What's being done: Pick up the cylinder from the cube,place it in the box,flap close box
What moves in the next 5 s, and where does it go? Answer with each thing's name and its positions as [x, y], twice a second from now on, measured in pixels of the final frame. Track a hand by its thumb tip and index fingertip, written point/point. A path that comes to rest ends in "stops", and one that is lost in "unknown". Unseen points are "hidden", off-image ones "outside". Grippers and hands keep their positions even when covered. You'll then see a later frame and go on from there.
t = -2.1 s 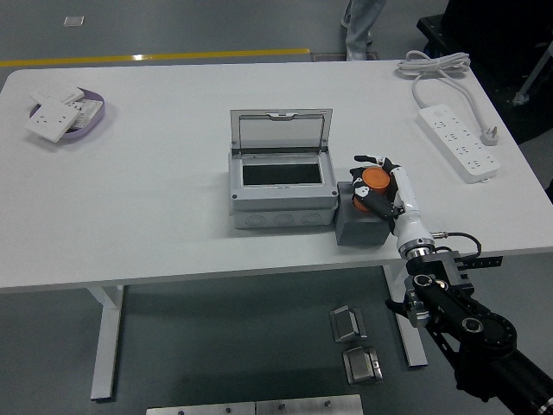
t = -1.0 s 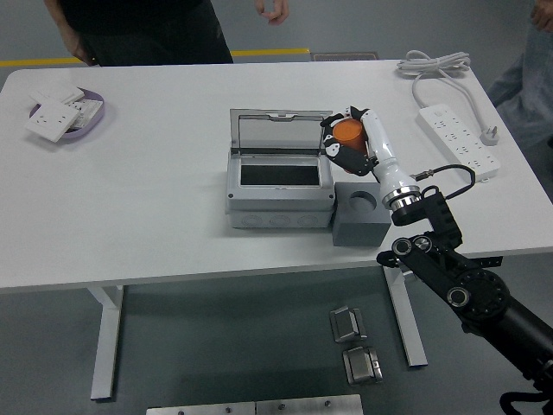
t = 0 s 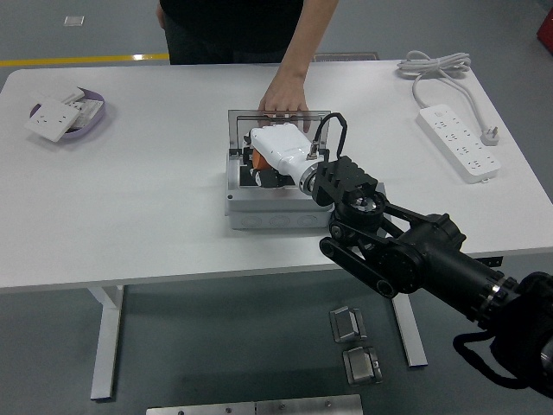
orange cylinder: [275, 162] [282, 165] [277, 174] stops
transparent box flap: [279, 131] [276, 131] [276, 131] [276, 131] [276, 131] [276, 136] [277, 155] [278, 171] stops
five-fingered robot hand: [254, 171]/[245, 149] [259, 171]/[249, 145] [247, 170]/[242, 139] [249, 138]/[248, 111] [278, 106]/[281, 84] [270, 136]/[270, 114] [266, 161]/[260, 137] [275, 168]/[267, 143] [310, 135]/[309, 112] [391, 109]/[395, 80] [475, 123]/[486, 88]
human hand on the right: [261, 114]/[265, 134] [258, 115]/[260, 135] [258, 117]/[260, 140] [258, 118]/[260, 142] [258, 118]/[260, 143] [257, 118]/[260, 142] [255, 118]/[260, 141] [241, 105]/[247, 122] [217, 85]/[227, 92] outside outside

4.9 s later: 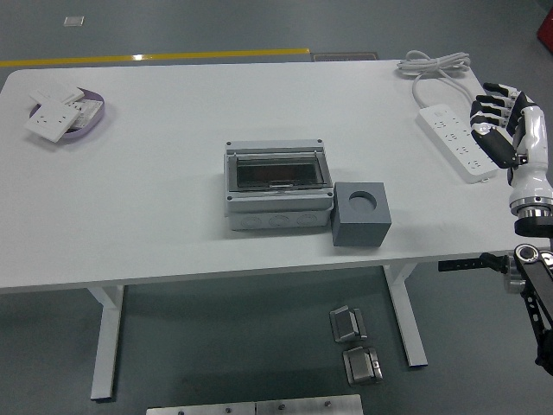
five-fingered robot hand: [474, 122]/[485, 86] [479, 129]/[490, 96] [480, 129]/[493, 95] [482, 130]/[494, 97] [488, 128]/[501, 97] [487, 130]/[499, 99] [483, 131]/[494, 102] [480, 132]/[490, 103] [472, 132]/[481, 103] [468, 134]/[477, 103] [498, 127]/[511, 97]

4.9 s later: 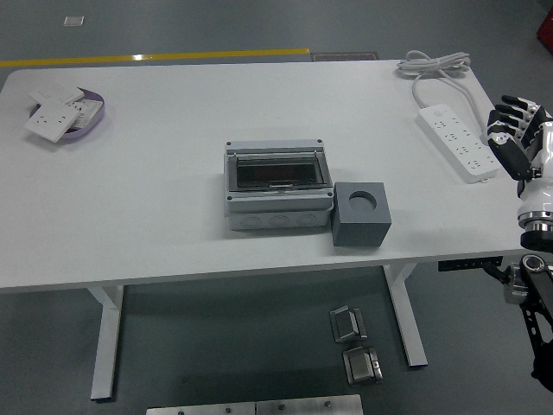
orange cylinder: [275, 175] [275, 175] [275, 175] [275, 175] [275, 175] [275, 175] hidden [269, 177] [340, 179] [367, 191] [367, 191]
transparent box flap: [278, 171] [278, 171] [279, 157] [274, 137] [276, 136] stops
five-fingered robot hand: [491, 129]/[503, 99] [529, 122]/[544, 93] [533, 116]/[550, 86] [511, 118]/[524, 89] [508, 120]/[522, 91] [506, 121]/[520, 91] [505, 119]/[519, 89] [508, 116]/[521, 87] [509, 111]/[522, 86] [516, 105]/[526, 88] [474, 115]/[484, 100]
human hand on the right: outside [214, 99]/[225, 122] [272, 160]/[284, 171] [264, 140]/[276, 141] [266, 138]/[277, 142] [258, 156]/[253, 163] [251, 174]/[228, 180] [250, 174]/[226, 180] [334, 160]/[343, 172] [384, 165]/[391, 169] [239, 42]/[246, 42]
human hand on the left: outside outside [98, 3]/[92, 4] outside outside outside outside outside outside outside [12, 6]/[7, 10]

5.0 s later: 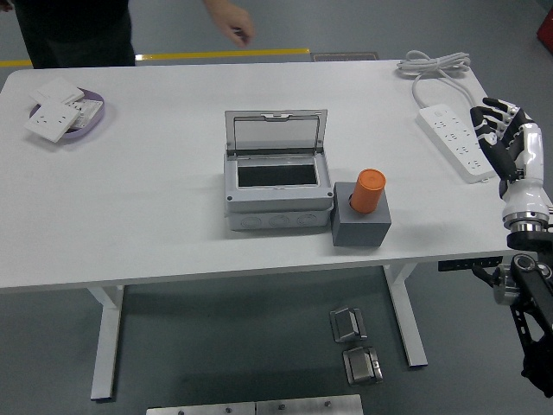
orange cylinder: [367, 191] [367, 191] [367, 191] [367, 191] [367, 191] [366, 191] [367, 191] [377, 168] [322, 142] [286, 162] [279, 168]
five-fingered robot hand: [474, 115]/[484, 100] [399, 143]/[417, 122] [370, 156]/[388, 127] [352, 167]/[368, 139] [344, 178]/[358, 153] [347, 183]/[353, 160] [353, 187]/[352, 165] [361, 162]/[359, 144] [297, 147]/[290, 129] [264, 171]/[255, 156] [260, 180]/[250, 163]
human hand on the right: [239, 42]/[246, 42] outside outside outside outside outside outside outside [236, 52]/[243, 61] [263, 115]/[263, 137] [263, 119]/[260, 141]
human hand on the left: [12, 6]/[7, 10] outside outside outside outside outside outside [7, 71]/[3, 80] [104, 61]/[93, 67] [172, 16]/[173, 23] [190, 13]/[192, 21]

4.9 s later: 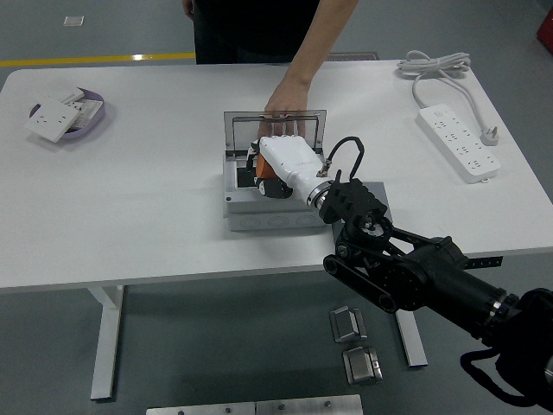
transparent box flap: [275, 132] [275, 132] [275, 132] [275, 132] [275, 132] [275, 133] [275, 153] [276, 171] stops
five-fingered robot hand: [258, 179]/[248, 163] [266, 182]/[257, 165] [258, 181]/[249, 158] [258, 149]/[252, 126] [276, 112]/[273, 93] [284, 131]/[282, 112] [264, 156]/[259, 137] [262, 174]/[256, 153] [303, 141]/[302, 121] [400, 131]/[399, 96] [453, 127]/[460, 98]
human hand on the right: [264, 119]/[260, 141] [262, 119]/[260, 143] [262, 119]/[260, 142] [262, 119]/[260, 142] [262, 119]/[260, 143] [261, 119]/[260, 143] [260, 119]/[260, 140] [257, 116]/[260, 139] [20, 38]/[29, 48] outside outside
human hand on the left: [191, 12]/[193, 20] [188, 17]/[190, 25] [186, 19]/[188, 27] [185, 21]/[187, 29] [185, 22]/[187, 30] [187, 21]/[188, 29] [188, 16]/[189, 25] outside outside outside outside

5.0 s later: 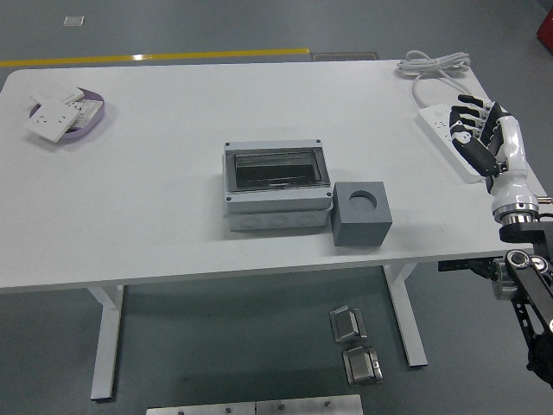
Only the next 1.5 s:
five-fingered robot hand: [453, 127]/[460, 98] [464, 124]/[472, 94] [473, 122]/[482, 92] [474, 124]/[483, 94]

